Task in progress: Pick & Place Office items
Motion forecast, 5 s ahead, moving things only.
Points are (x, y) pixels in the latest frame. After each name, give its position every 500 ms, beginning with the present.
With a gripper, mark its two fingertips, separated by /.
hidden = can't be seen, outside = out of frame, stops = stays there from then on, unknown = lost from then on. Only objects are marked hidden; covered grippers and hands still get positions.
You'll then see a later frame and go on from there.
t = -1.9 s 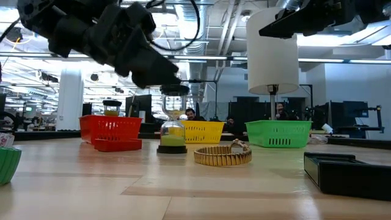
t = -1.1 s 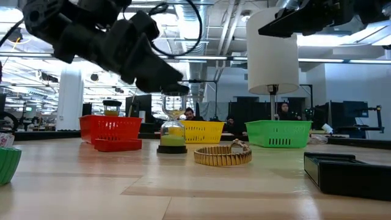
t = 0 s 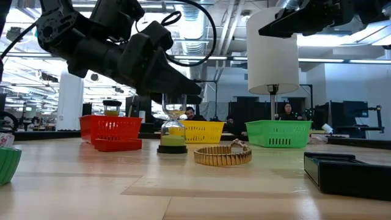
hourglass with yellow-green sand: (173, 119) (173, 119) (173, 119) (173, 119) (173, 119) (173, 119) (172, 113) (160, 87) (134, 83) (119, 100) (114, 115)
robot's left gripper: (200, 101)/(200, 92) (200, 100)/(199, 94) (196, 79)/(195, 72) (190, 82)/(188, 72) (194, 108)/(191, 98) (195, 106)/(193, 100) (196, 97)/(194, 90) (181, 73)/(180, 65) (148, 69)/(150, 66) (132, 89)/(136, 90) (127, 101)/(133, 101)

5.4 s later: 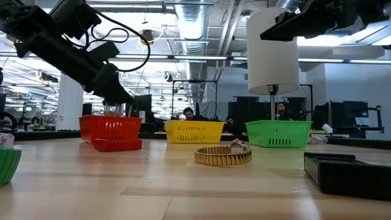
white and pink patterned item: (2, 145) (2, 145) (2, 145) (2, 145) (2, 145) (2, 145) (2, 145) (2, 145) (7, 144) (26, 130) (99, 91)
robot's left gripper: (127, 101)/(133, 102) (134, 83)/(140, 84) (148, 52)/(151, 46) (163, 41)/(164, 34) (138, 81)/(133, 69) (37, 113)/(27, 102) (7, 121)/outside outside outside (7, 133)/(7, 132) (116, 72)/(116, 71)
robot's right gripper: (272, 33)/(261, 37) (272, 33)/(261, 37) (272, 33)/(261, 37) (272, 33)/(261, 37) (272, 33)/(261, 37) (272, 33)/(261, 37) (272, 33)/(261, 37) (272, 33)/(261, 37) (272, 33)/(261, 37) (272, 32)/(262, 39) (260, 45)/(259, 52)

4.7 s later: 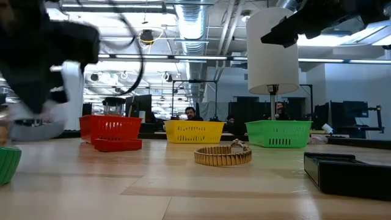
white and pink patterned item: (37, 121) (141, 71) (176, 74) (188, 85) (183, 101) (178, 117) (180, 123) hidden hidden hidden hidden
robot's left gripper: (39, 115)/(39, 114) (156, 61)/(156, 61) (189, 62)/(189, 62) (195, 92)/(196, 92) (190, 102)/(191, 102) (186, 110)/(186, 110) (187, 116)/(187, 117) stops
robot's right gripper: (270, 32)/(261, 41) (259, 48)/(259, 54) (258, 48)/(259, 55) (258, 48)/(259, 55) (260, 44)/(260, 52) (268, 32)/(264, 43) (270, 29)/(265, 41) (270, 29)/(265, 41) (269, 29)/(265, 43) (263, 38)/(261, 48) (252, 21)/(246, 35)

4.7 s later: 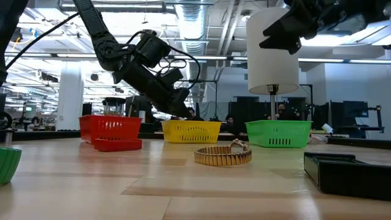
black rectangular tray: (349, 176) (349, 176) (349, 176) (349, 176) (349, 176) (346, 175) (342, 175) (308, 171) (307, 171) (305, 171) (323, 161)
robot's right gripper: (263, 34)/(260, 45) (254, 21)/(240, 34) (259, 28)/(234, 40) (288, 51)/(247, 66) (385, 106)/(306, 119) outside/(305, 150) (375, 167)/(288, 154) (344, 184)/(272, 169) (344, 186)/(289, 176) (336, 183)/(288, 175) (351, 165)/(309, 162)

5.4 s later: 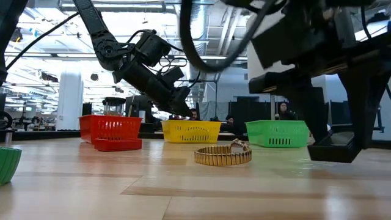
black rectangular tray: (335, 145) (330, 115) (295, 90) (283, 98) (279, 106) (280, 110) (282, 114) hidden hidden hidden hidden
robot's left gripper: (186, 115)/(191, 115) (186, 115)/(191, 115) (188, 115)/(193, 115) (190, 110)/(194, 110) (184, 80)/(189, 79) (186, 76)/(190, 74) (186, 76)/(190, 74) (189, 73)/(193, 71) (192, 69)/(196, 67) (193, 68)/(197, 65) (194, 66)/(197, 64)
robot's right gripper: (360, 146)/(327, 146) (355, 114)/(333, 116) (298, 87)/(290, 87) (269, 114)/(268, 111) (269, 130)/(267, 127) (274, 138)/(271, 134) (279, 134)/(273, 129) (276, 103)/(271, 101) (303, 66)/(295, 69) (371, 49)/(350, 63) outside/(381, 64)

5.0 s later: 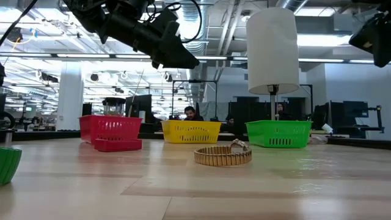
hourglass with blue sand: hidden hidden hidden hidden hidden hidden (357, 109) (282, 99) (238, 81) (233, 77) (223, 63)
robot's left gripper: (194, 66)/(197, 64) (195, 65)/(198, 62) (195, 63)/(199, 60) (195, 62)/(199, 59) (196, 62)/(199, 59) (200, 55)/(203, 50) (208, 38)/(208, 30) (218, 49)/(220, 36) (203, 44)/(206, 33) (210, 75)/(215, 70) (207, 59)/(212, 53)
robot's right gripper: outside/(381, 64) outside/(385, 90) outside outside outside outside (373, 88)/(348, 99) (288, 82)/(277, 90) (250, 70)/(244, 76) (246, 66)/(240, 71) (236, 53)/(230, 58)

